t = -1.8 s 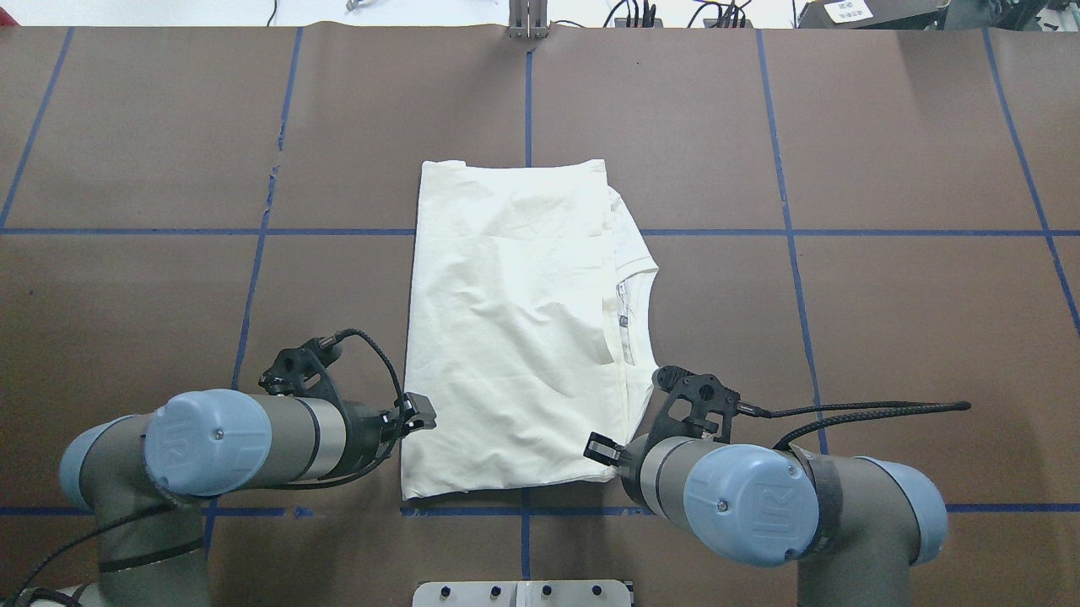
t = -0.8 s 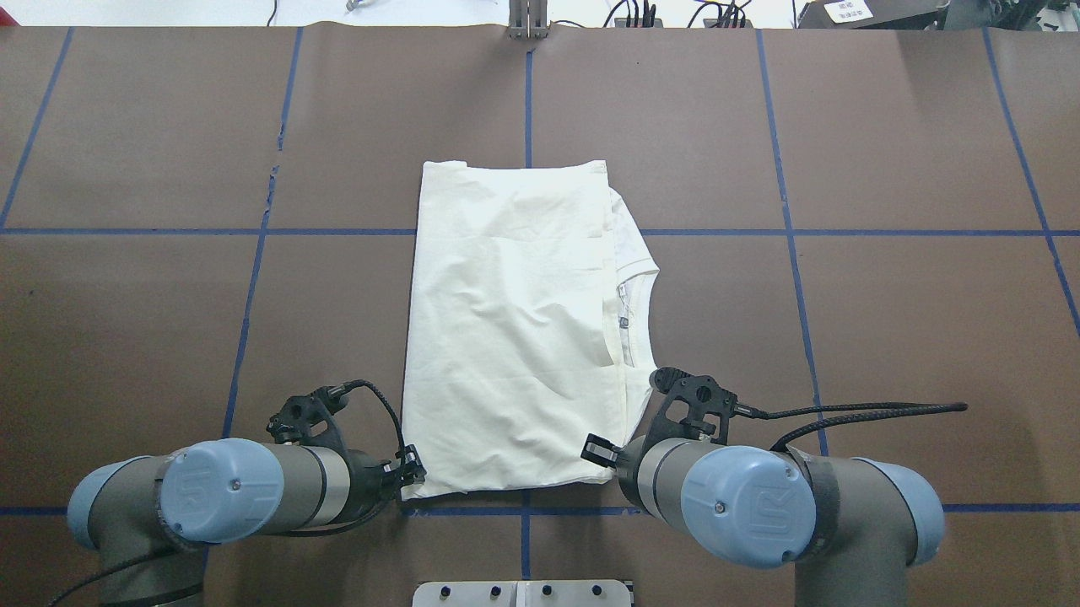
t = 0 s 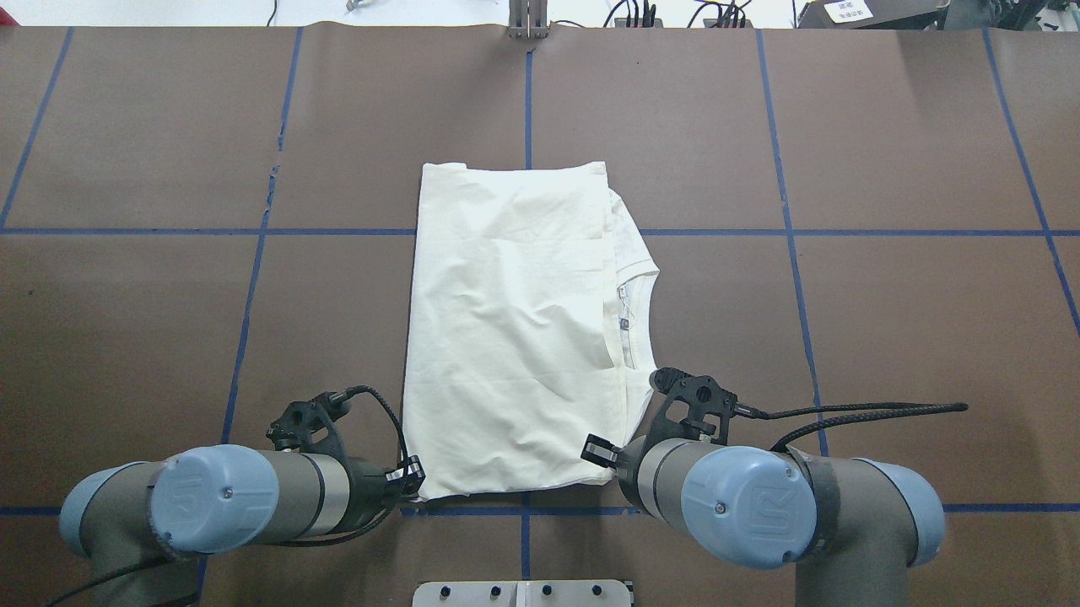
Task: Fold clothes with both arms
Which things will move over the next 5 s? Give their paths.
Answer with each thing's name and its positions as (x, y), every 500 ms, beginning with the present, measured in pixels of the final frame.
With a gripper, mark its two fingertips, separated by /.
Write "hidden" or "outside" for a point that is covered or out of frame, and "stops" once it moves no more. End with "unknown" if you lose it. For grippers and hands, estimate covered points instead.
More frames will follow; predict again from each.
white T-shirt: (523, 330) (520, 351) (519, 348) (521, 310) (524, 300) (527, 290) stops
robot's left gripper: (412, 491)/(413, 490) (402, 506)/(403, 505) (410, 416)/(411, 415) (400, 278)/(401, 277) (405, 229)/(406, 229) (412, 215)/(413, 215) (415, 188)/(421, 185) (393, 219)/(395, 219) (415, 270)/(415, 269) (426, 293)/(426, 293) (426, 332)/(426, 332)
robot's right gripper: (612, 458)/(616, 460) (616, 495)/(620, 496) (614, 423)/(618, 425) (612, 315)/(615, 317) (614, 259)/(617, 262) (612, 248)/(615, 250) (614, 240)/(618, 242) (614, 236)/(618, 237) stops

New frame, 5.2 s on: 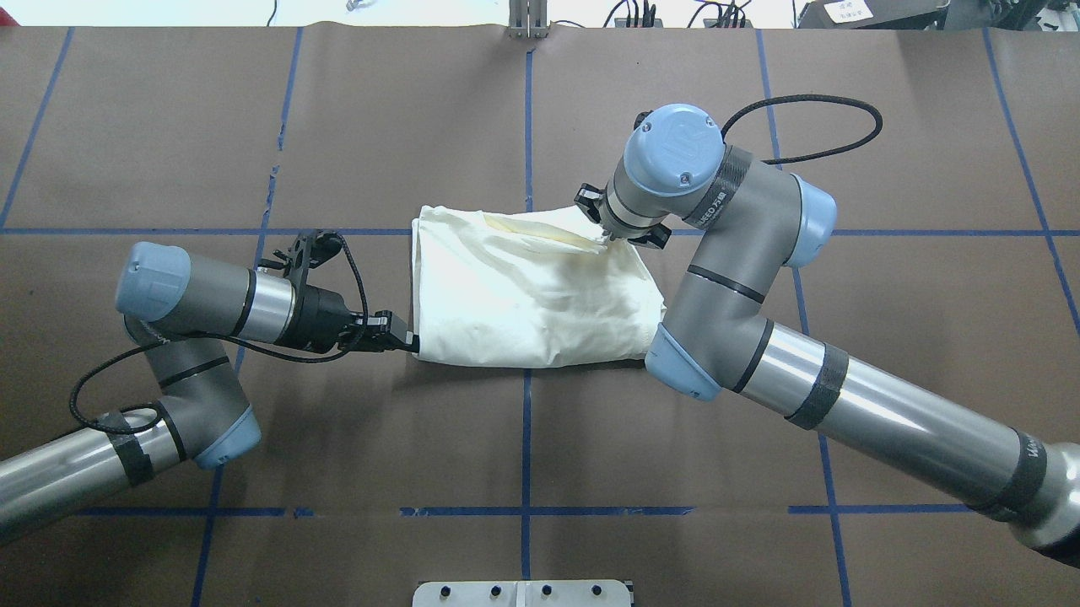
robot's left gripper: (426, 344)/(427, 344) (408, 378)/(408, 378) (421, 329)/(421, 329) (471, 317)/(471, 317) (459, 342)/(459, 342) (432, 352)/(432, 352) (414, 362)/(414, 362) (360, 381)/(360, 381) (183, 332)/(184, 332) outside outside
robot's right gripper: (609, 232)/(612, 234) (610, 232)/(613, 234) (602, 217)/(628, 232) (603, 187)/(658, 219) (604, 185)/(659, 217) (603, 184)/(658, 217) (602, 183)/(657, 216) (620, 185)/(676, 218) (752, 187)/(814, 207) (973, 174)/(1042, 179) outside

